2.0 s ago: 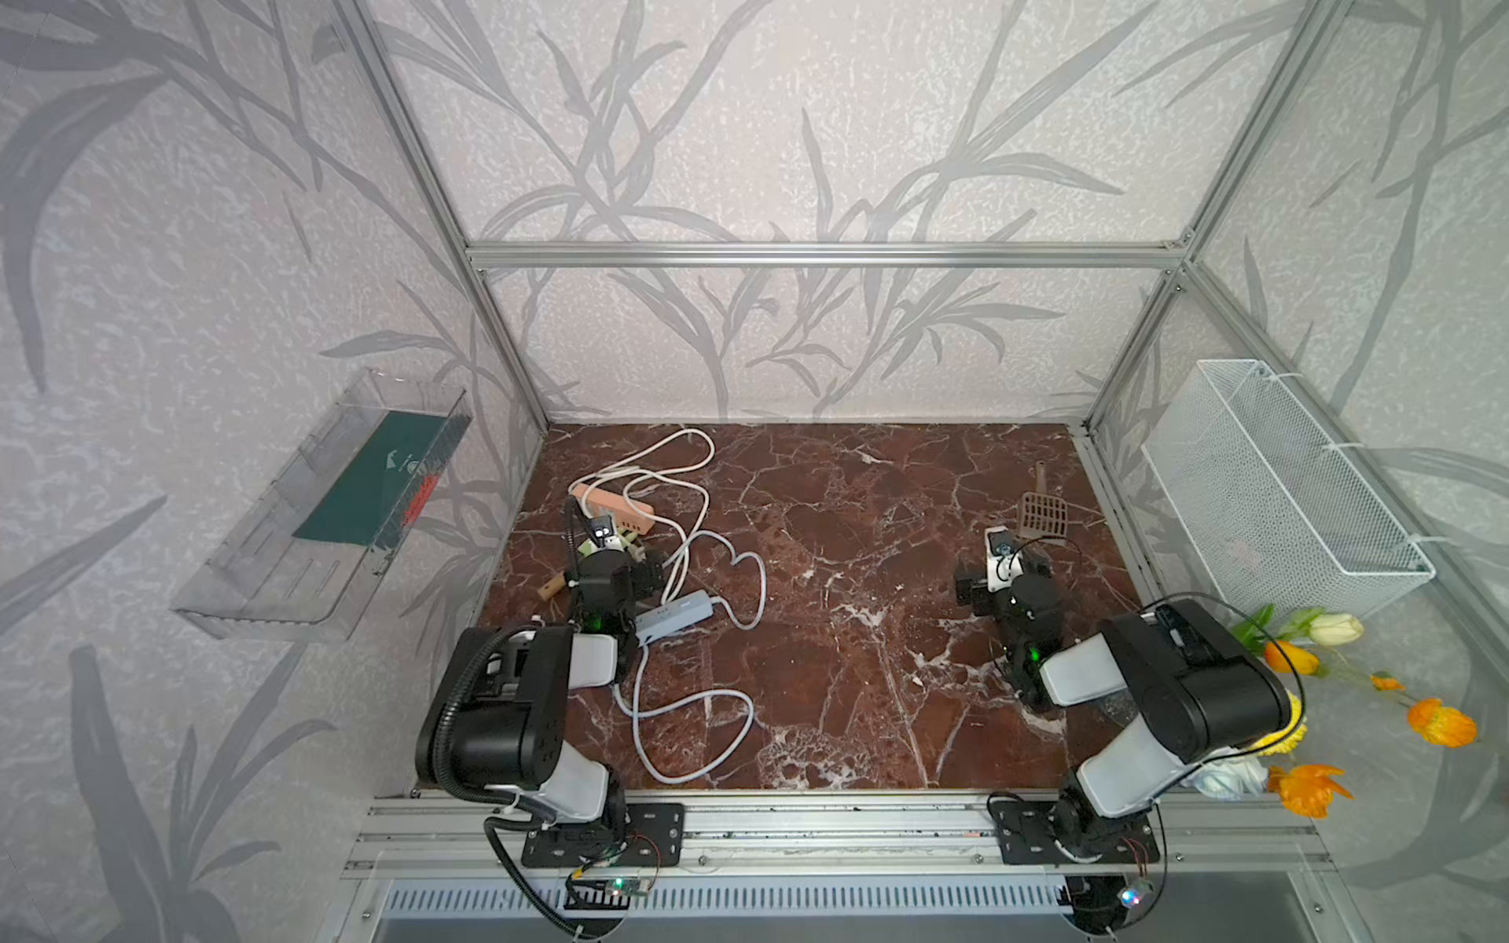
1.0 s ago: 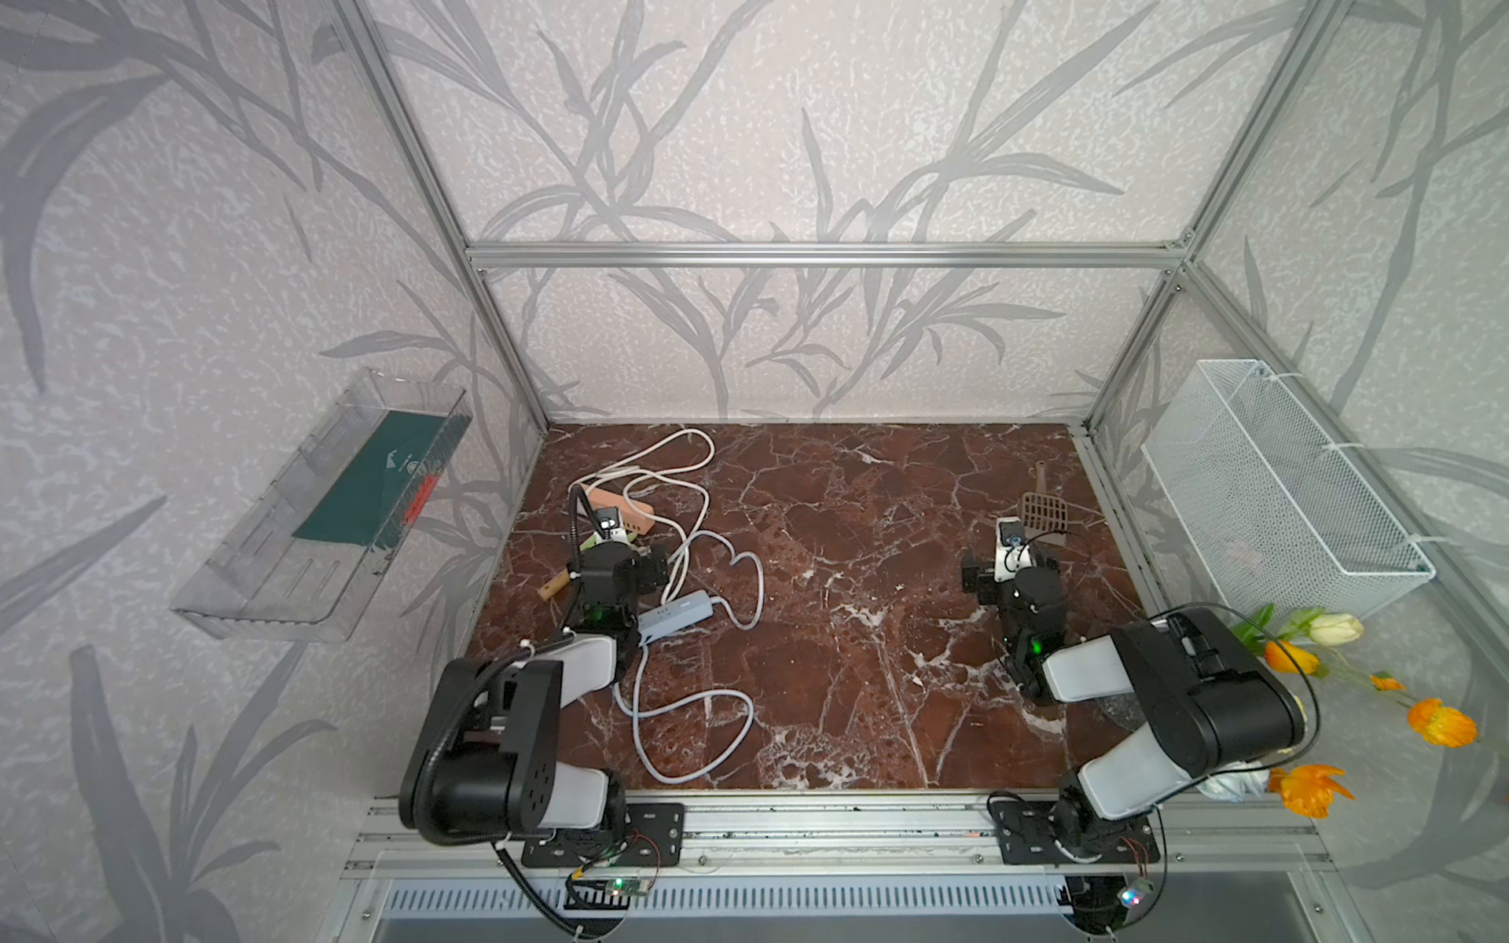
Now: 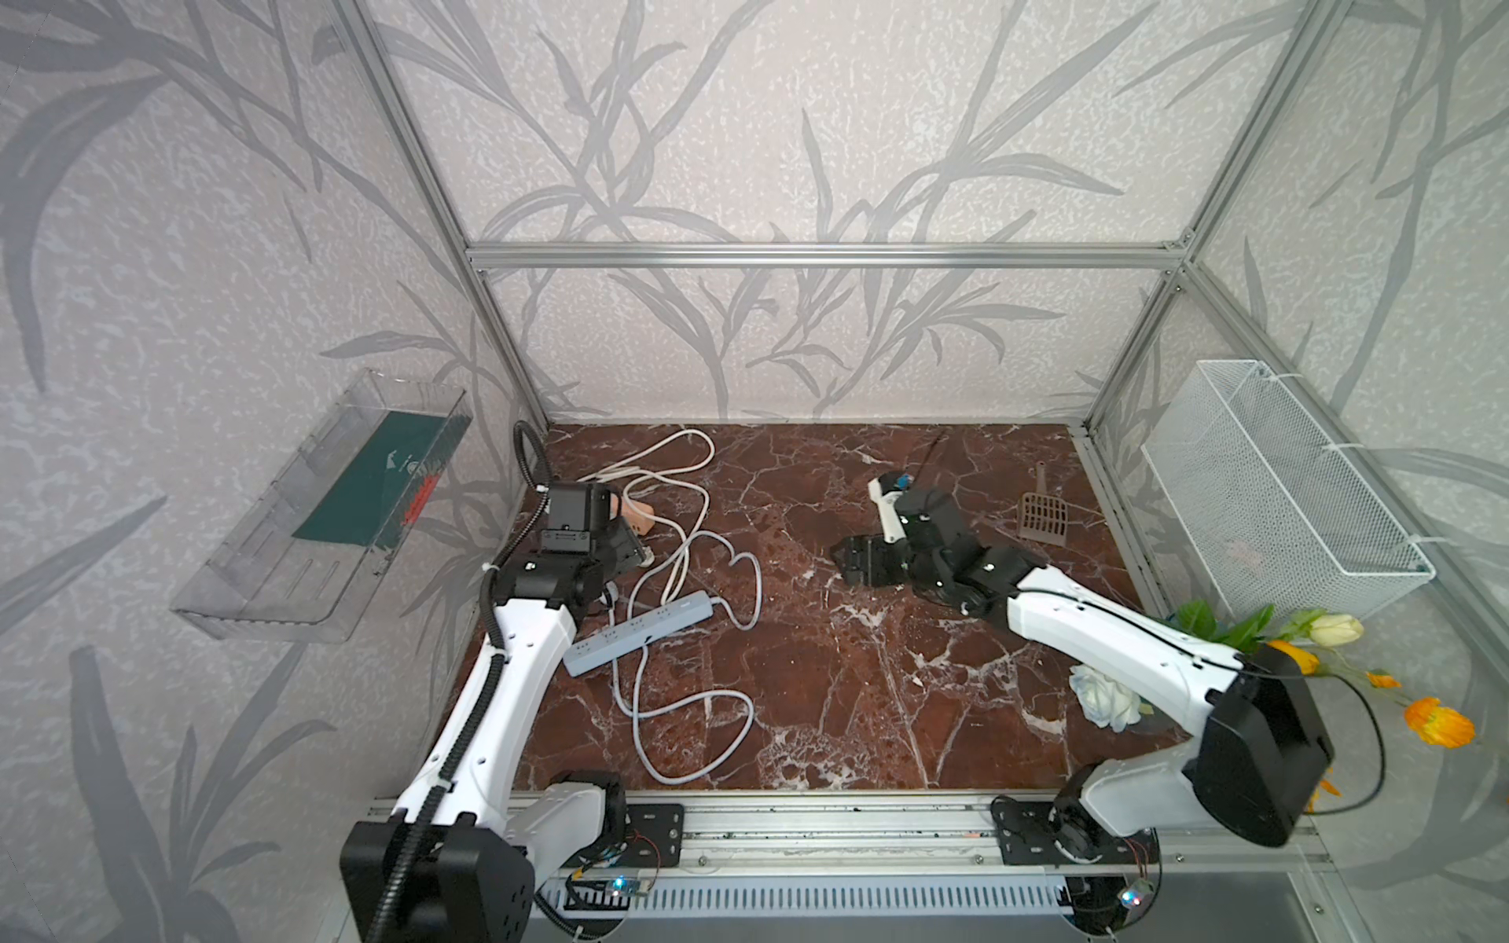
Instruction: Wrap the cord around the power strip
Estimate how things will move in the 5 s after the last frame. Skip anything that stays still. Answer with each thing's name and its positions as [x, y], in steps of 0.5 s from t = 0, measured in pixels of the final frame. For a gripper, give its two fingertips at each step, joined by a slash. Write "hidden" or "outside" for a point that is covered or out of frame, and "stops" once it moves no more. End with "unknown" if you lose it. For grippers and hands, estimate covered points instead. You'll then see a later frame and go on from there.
light blue power strip: [639, 634] [639, 634] [639, 634] [639, 634] [639, 632] [637, 636] [687, 595] [766, 523] [804, 495] [796, 479] [781, 410]
light blue cord with plug: [688, 674] [688, 674] [688, 674] [688, 674] [688, 674] [688, 674] [695, 687] [707, 666] [729, 639] [729, 634] [733, 621]
robot's left gripper: [584, 562]/[624, 539] [582, 625]/[625, 600] [597, 592]/[638, 566] [609, 586]/[649, 561] [618, 570]/[656, 545] [627, 568]/[662, 545] [626, 534]/[669, 510] [736, 521]/[758, 485] [778, 495]/[789, 471] [809, 510]/[812, 506] [787, 439]/[795, 436]
robot's right gripper: [833, 552]/[878, 547] [700, 622]/[748, 618] [672, 641]/[708, 662] [665, 604]/[693, 629] [680, 593]/[695, 608] [678, 586]/[691, 601] [709, 533]/[720, 542] [782, 437]/[787, 446] [816, 415]/[818, 422] [811, 405]/[812, 416] [797, 464]/[823, 468]

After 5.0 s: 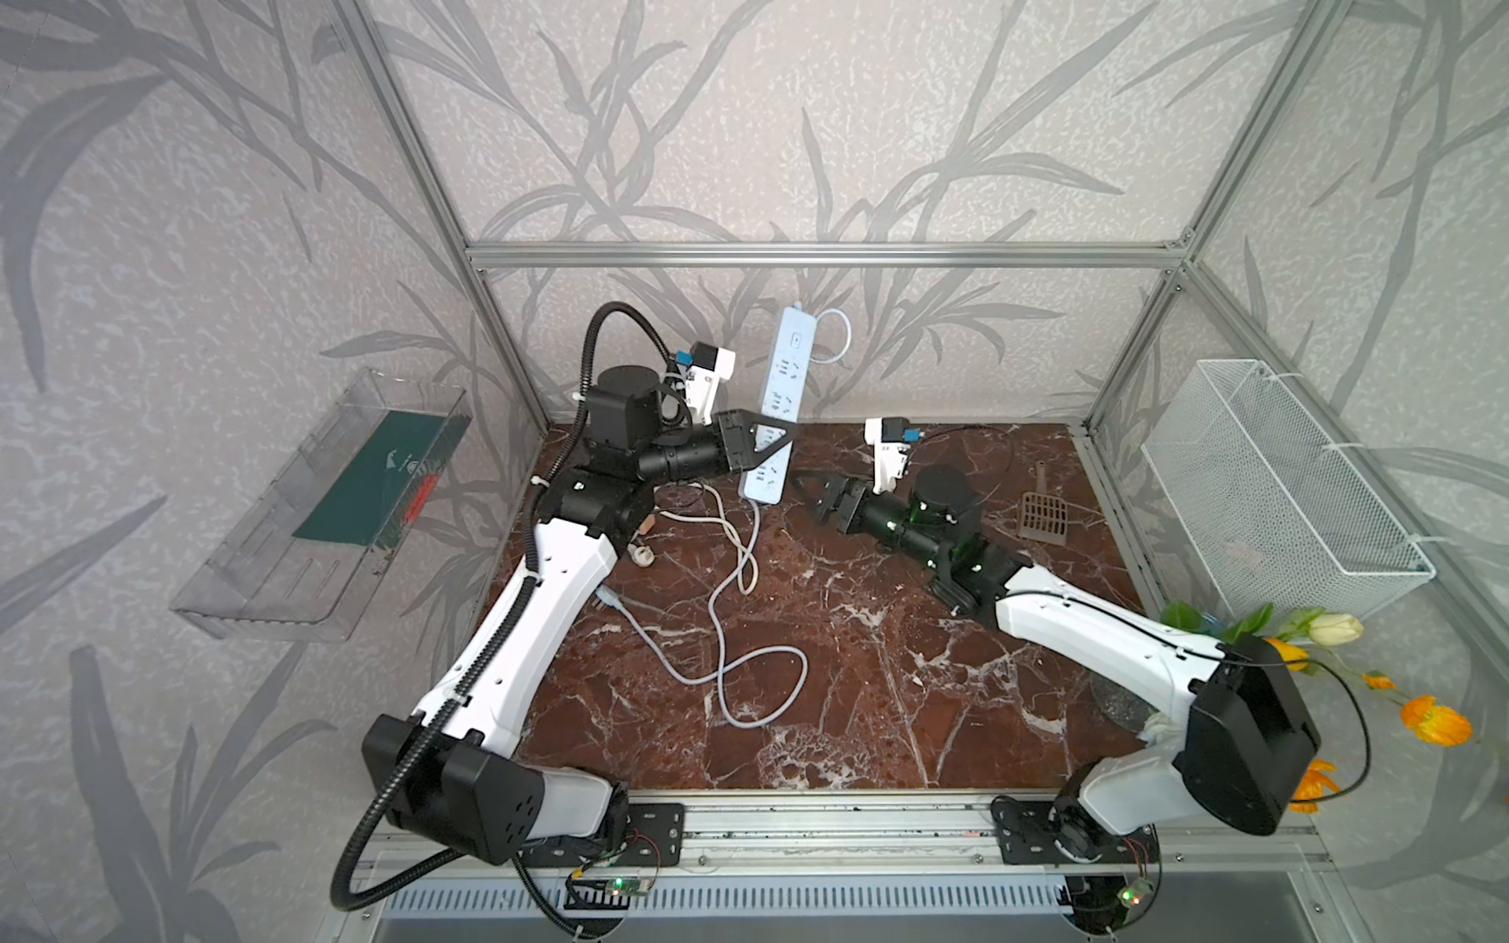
light blue power strip: [780, 405] [797, 401] [785, 384] [669, 355] [729, 451] [808, 538] [841, 523] [829, 515] [805, 520] [752, 502] [785, 511]
light blue cord with plug: [733, 620] [759, 592] [759, 594] [755, 596] [795, 559] [847, 516] [847, 511] [842, 480] [834, 439] [855, 452] [865, 468]
robot's left gripper: [788, 434]/[796, 431] [804, 426]/[813, 424] [789, 411]/[797, 409] [650, 361]/[666, 358] [690, 471]/[704, 479] [790, 559]/[797, 575] [820, 544]/[826, 565] [808, 525]/[816, 543] [776, 529]/[785, 544] [745, 518]/[758, 528] [782, 548]/[792, 559]
robot's right gripper: [794, 472]/[823, 474] [748, 470]/[799, 454] [779, 458]/[782, 457] [812, 557]/[814, 554] [818, 477]/[821, 473] [865, 333]/[869, 329] [866, 356]/[869, 353] [857, 354]/[860, 352] [869, 281]/[873, 277] [889, 278]/[893, 275] [863, 273]/[867, 268]

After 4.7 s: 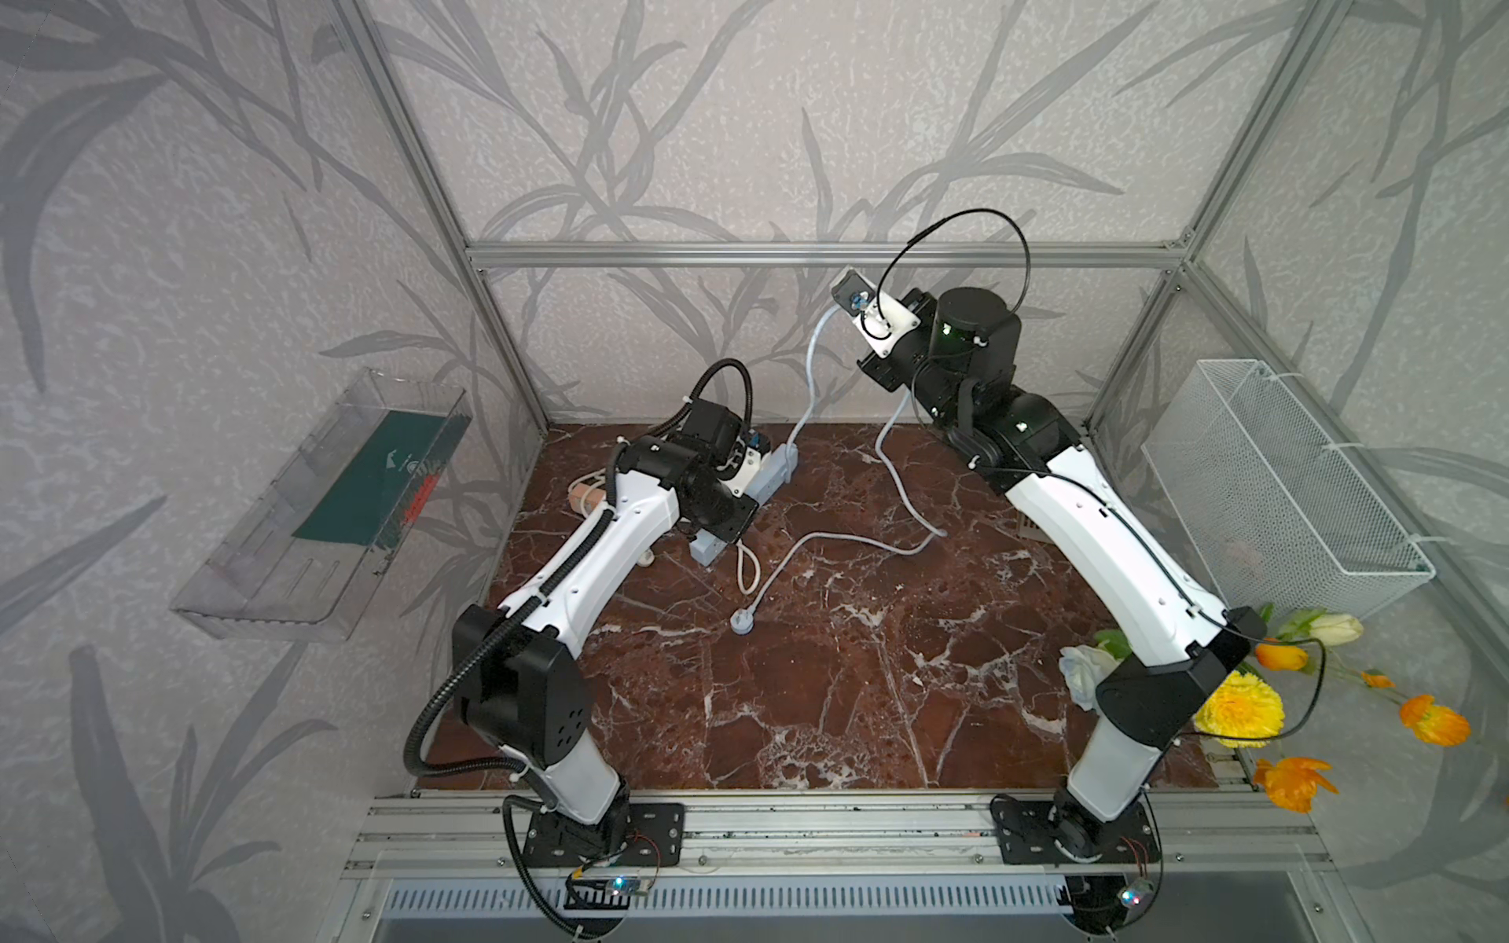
light blue power strip: [745, 502] [812, 517] [851, 506] [780, 394] [730, 435] [759, 500] [816, 517] [844, 483] [834, 447] [751, 413] [773, 498]
light blue cord with plug: [858, 462] [869, 471] [874, 489] [856, 540] [858, 567] [854, 540] [862, 514] [870, 528] [863, 530] [811, 504] [820, 515]
robot's left gripper: [734, 518]/[747, 527] [793, 566]/[801, 581] [839, 524]/[845, 544] [768, 413]/[784, 424] [680, 448]/[696, 454] [762, 523]/[775, 532] [814, 562]/[822, 575] [829, 507]/[838, 521] [818, 470]/[829, 484] [733, 417]/[750, 424] [748, 507]/[761, 516]
robot's right gripper: [865, 303]/[869, 299] [902, 250]/[906, 246] [868, 325]/[871, 322] [838, 443]/[841, 441] [840, 487]/[843, 484] [820, 398]/[822, 394] [831, 379]/[834, 375] [822, 417]/[827, 413] [811, 453]/[824, 447] [829, 544]/[832, 542] [872, 461]/[874, 458]

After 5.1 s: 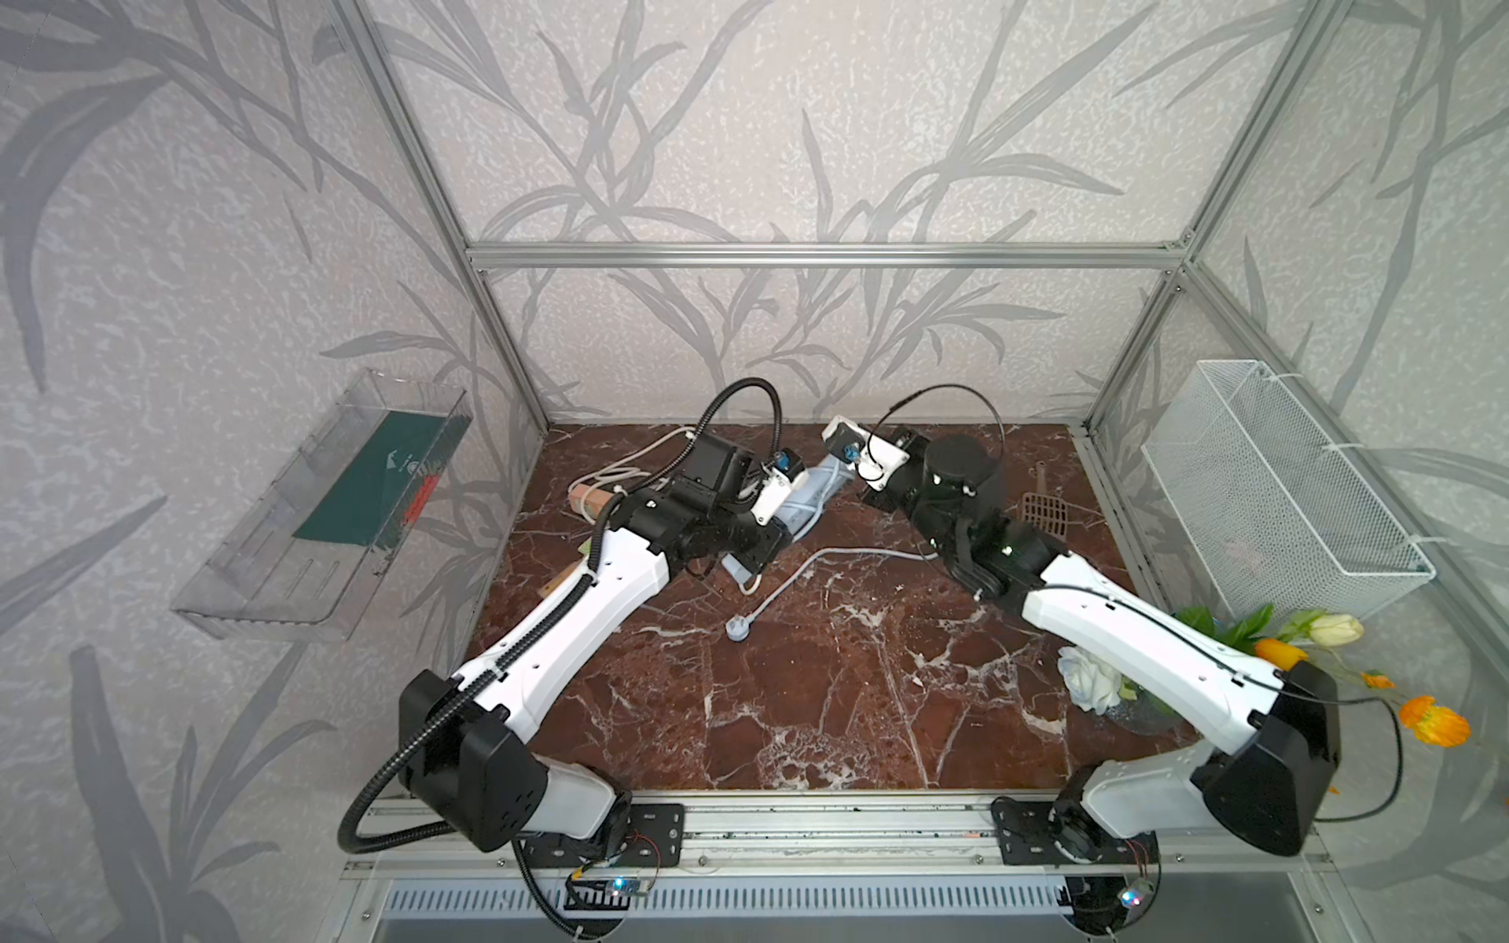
light blue power strip: [783, 521] [818, 561] [829, 540] [825, 509] [781, 455] [763, 492] [791, 523] [822, 540] [831, 512] [802, 452] [731, 422]
light blue cord with plug: [825, 519] [850, 504] [843, 508] [832, 500] [790, 486] [777, 513] [810, 509] [845, 496] [849, 480] [819, 463] [773, 472]
robot's left gripper: [773, 528]/[785, 539] [802, 571]/[810, 586] [814, 557]/[821, 573] [806, 528]/[816, 543] [766, 471]/[781, 480] [740, 503]/[755, 510] [790, 543]/[800, 551] [813, 563]/[819, 574] [821, 538]/[827, 550] [811, 472]/[819, 484] [701, 431]/[717, 437]
robot's right gripper: [861, 429]/[864, 426] [832, 420]/[839, 404] [817, 444]/[830, 430] [804, 424]/[818, 415] [800, 494]/[802, 493] [816, 512]/[817, 509] [814, 409]/[818, 395] [820, 402]/[830, 377] [802, 426]/[816, 406] [794, 487]/[796, 486] [847, 533]/[849, 530]

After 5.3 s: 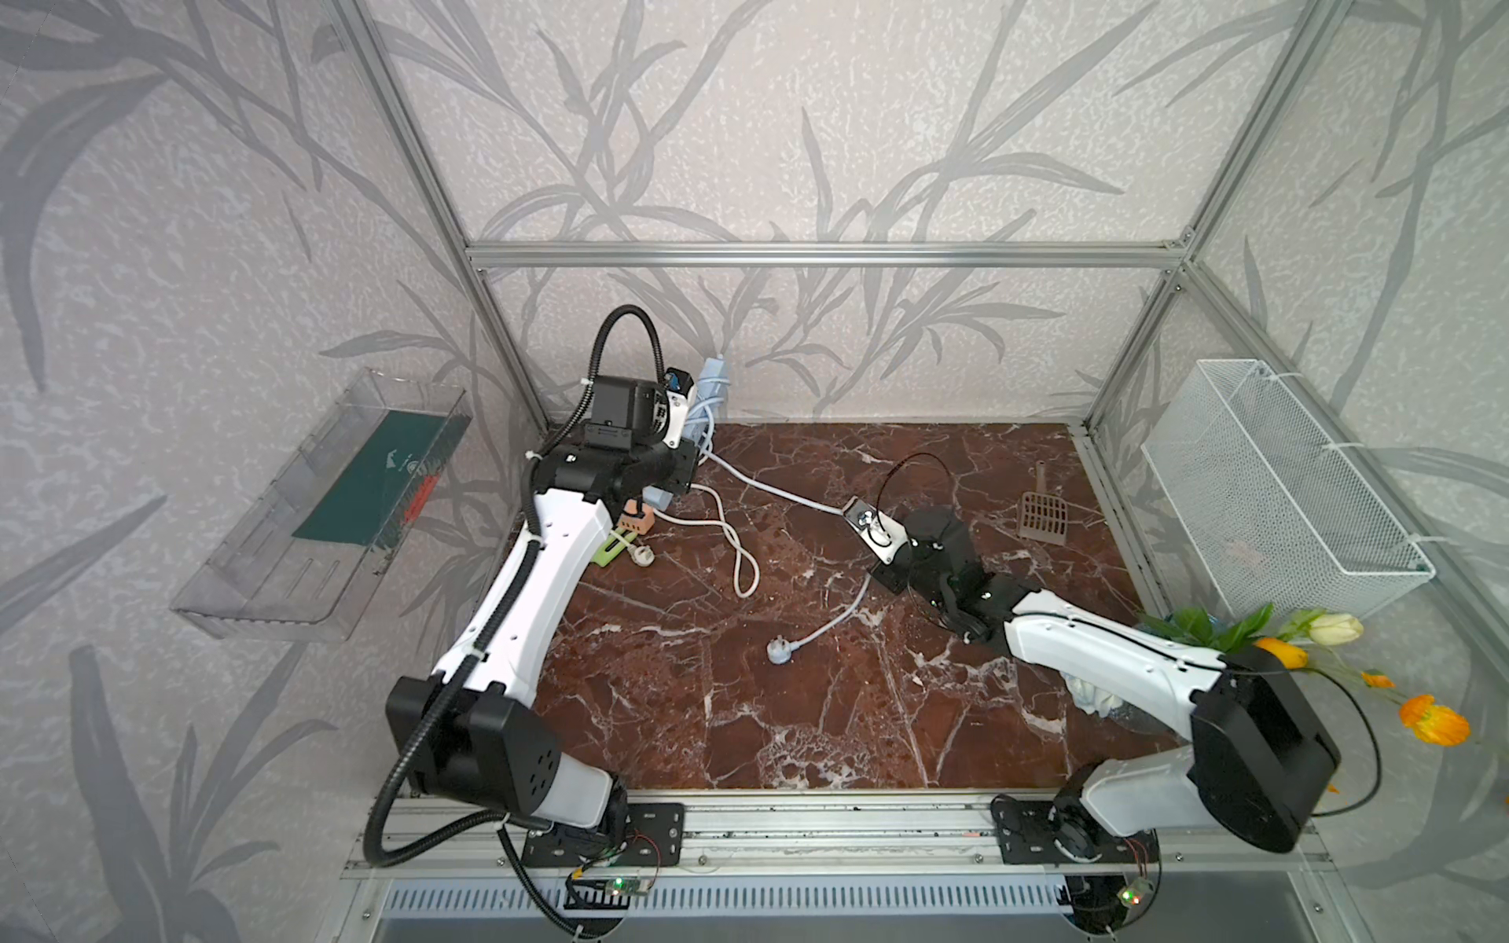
light blue power strip: [688, 434] [758, 475] [853, 511] [875, 495] [898, 475] [870, 434] [813, 403] [778, 464] [812, 518] [847, 524] [857, 497]
light blue cord with plug: [762, 483] [812, 481] [874, 475] [891, 457] [917, 451] [888, 425] [831, 404] [801, 454] [838, 483] [870, 484] [877, 472]
robot's left gripper: [671, 448]/[687, 454] [748, 489]/[760, 499] [840, 534]/[848, 551] [856, 521]/[865, 538] [880, 495]/[889, 511] [881, 477]/[891, 495] [779, 402]/[795, 413] [742, 468]/[754, 478] [794, 534]/[804, 548] [835, 549]/[840, 565] [841, 517]/[847, 534]
robot's right gripper: [872, 530]/[875, 527] [874, 415]/[878, 411] [845, 342]/[847, 338] [843, 359]/[845, 357] [814, 407]/[819, 404] [809, 421]/[819, 418] [804, 510]/[806, 509] [832, 523]/[834, 520] [843, 390]/[845, 386] [828, 405]/[832, 396] [813, 445]/[821, 437]

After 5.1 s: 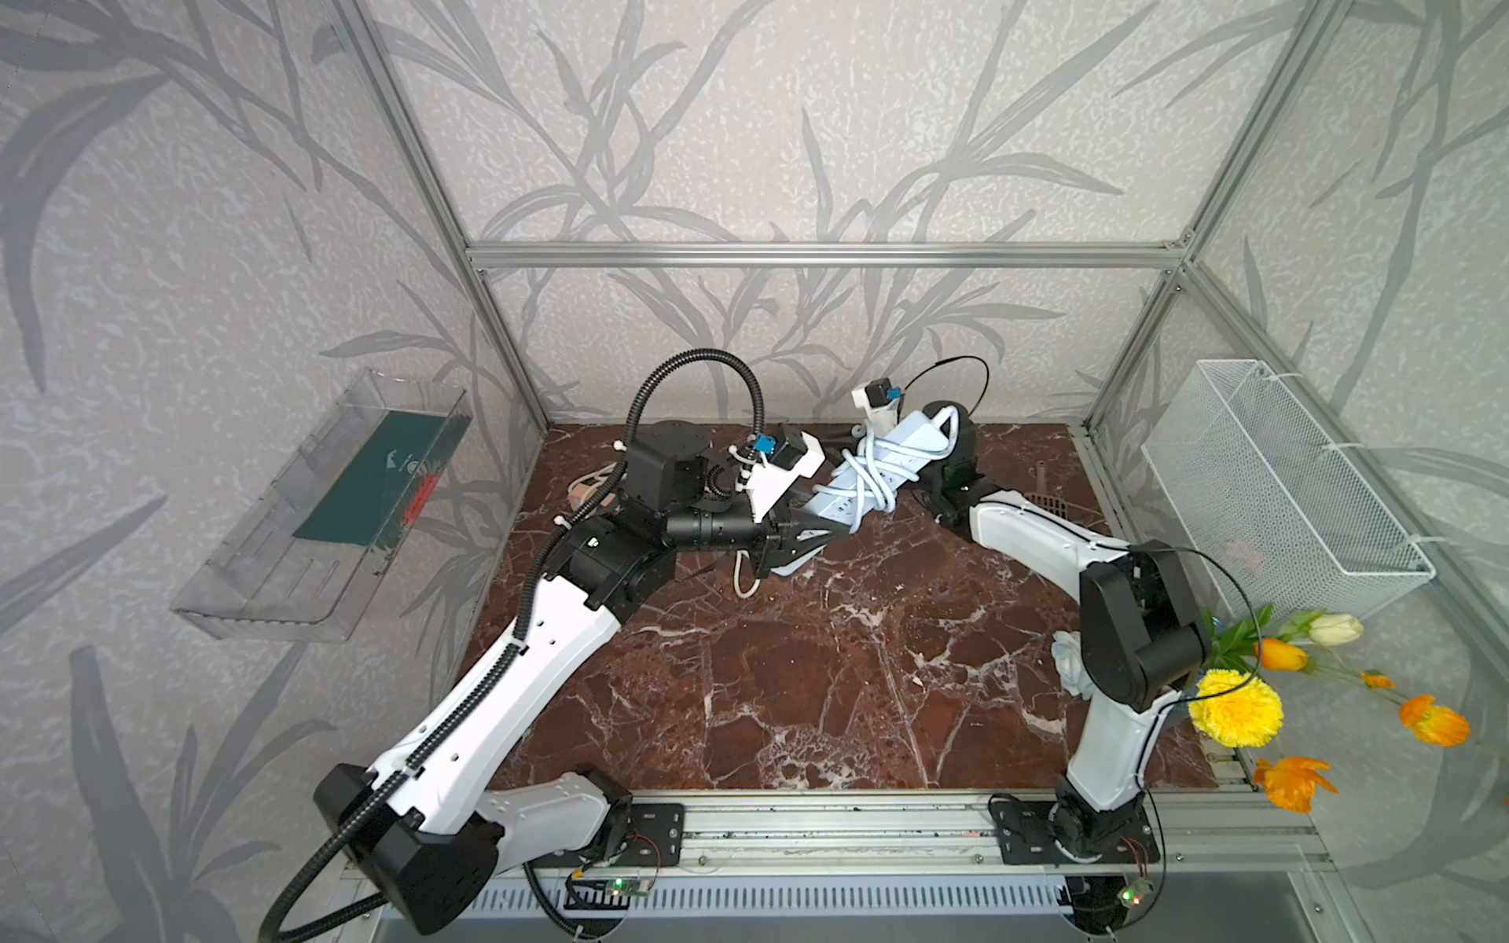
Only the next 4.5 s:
light blue power strip: [858, 490] [809, 434] [776, 495] [812, 546] [831, 562] [838, 556] [826, 536] [814, 516] [846, 533] [887, 553]
light blue cord with plug: [877, 469] [827, 420] [799, 479] [836, 522] [854, 533] [859, 526] [844, 511] [830, 495] [862, 505] [901, 523]
robot's left gripper: [840, 512]/[847, 529] [799, 446]/[812, 456] [759, 501]/[772, 510] [814, 564]/[823, 575] [820, 590]/[828, 603] [825, 580]/[831, 595] [820, 562]/[829, 574] [795, 538]/[807, 548] [817, 542]/[829, 550] [883, 568]/[895, 569]
robot's right gripper: [817, 446]/[824, 439] [788, 516]/[790, 514] [834, 539]/[835, 535] [830, 458]/[830, 454] [828, 474]/[827, 463] [833, 470]/[829, 451] [806, 504]/[804, 493] [795, 502]/[798, 500] [843, 526]/[849, 528] [914, 552]/[923, 553]

